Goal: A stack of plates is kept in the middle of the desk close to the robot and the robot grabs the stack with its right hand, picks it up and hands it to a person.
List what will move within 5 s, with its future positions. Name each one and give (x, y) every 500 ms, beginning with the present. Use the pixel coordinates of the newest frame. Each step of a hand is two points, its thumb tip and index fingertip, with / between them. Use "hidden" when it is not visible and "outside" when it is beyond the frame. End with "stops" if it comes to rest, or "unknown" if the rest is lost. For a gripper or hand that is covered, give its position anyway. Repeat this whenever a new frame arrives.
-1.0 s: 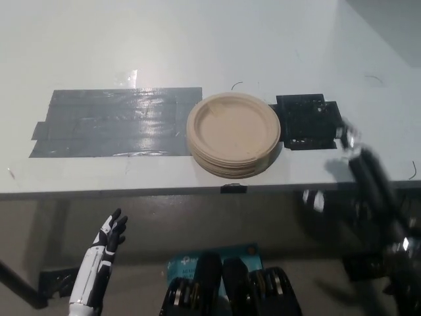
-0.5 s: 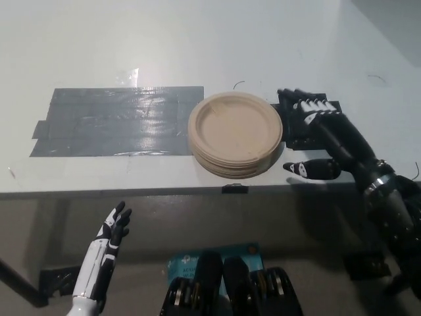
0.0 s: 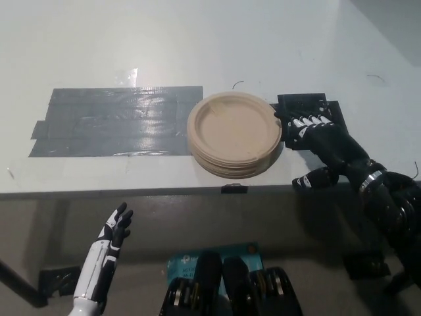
stack of beige plates: (234, 134) (234, 134) (234, 134) (230, 135) (227, 135) (221, 133) (212, 115) (214, 115) (226, 99) (229, 52) (236, 57)
left robot hand: (121, 228)/(124, 203) (124, 227)/(127, 202) (126, 228)/(129, 203) (128, 230)/(132, 205) (128, 230)/(132, 204) (128, 221)/(132, 195) (129, 218)/(133, 192) (130, 212)/(134, 187) (131, 209)/(134, 183) (133, 205)/(136, 179) (136, 207)/(139, 181)
right robot hand: (293, 183)/(274, 114) (291, 178)/(270, 111) (285, 174)/(265, 108) (278, 165)/(257, 97) (268, 160)/(247, 101) (262, 157)/(237, 112) (239, 153)/(227, 118) (235, 151)/(224, 119) (233, 139)/(228, 107) (239, 102)/(237, 67) (242, 103)/(241, 69)
human hand: outside outside outside outside outside outside outside outside outside (257, 1)/(253, 13) (241, 5)/(230, 17)

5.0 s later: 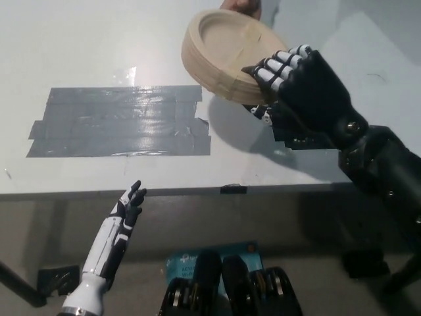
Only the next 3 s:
stack of beige plates: (236, 57) (222, 40) hidden hidden hidden hidden hidden
left robot hand: (136, 207)/(139, 181) (138, 217)/(141, 190) (138, 217)/(141, 191) (139, 216)/(141, 190) (138, 220)/(141, 195) (137, 232)/(140, 209) (130, 236)/(134, 213)
right robot hand: (242, 103)/(241, 69) (223, 78)/(224, 45) (224, 118)/(209, 59) (230, 142)/(219, 71) (256, 223)/(260, 141) (268, 272)/(293, 204) (269, 281)/(298, 219)
human hand: (241, 5)/(230, 17) (232, 17)/(227, 20) outside outside outside outside outside

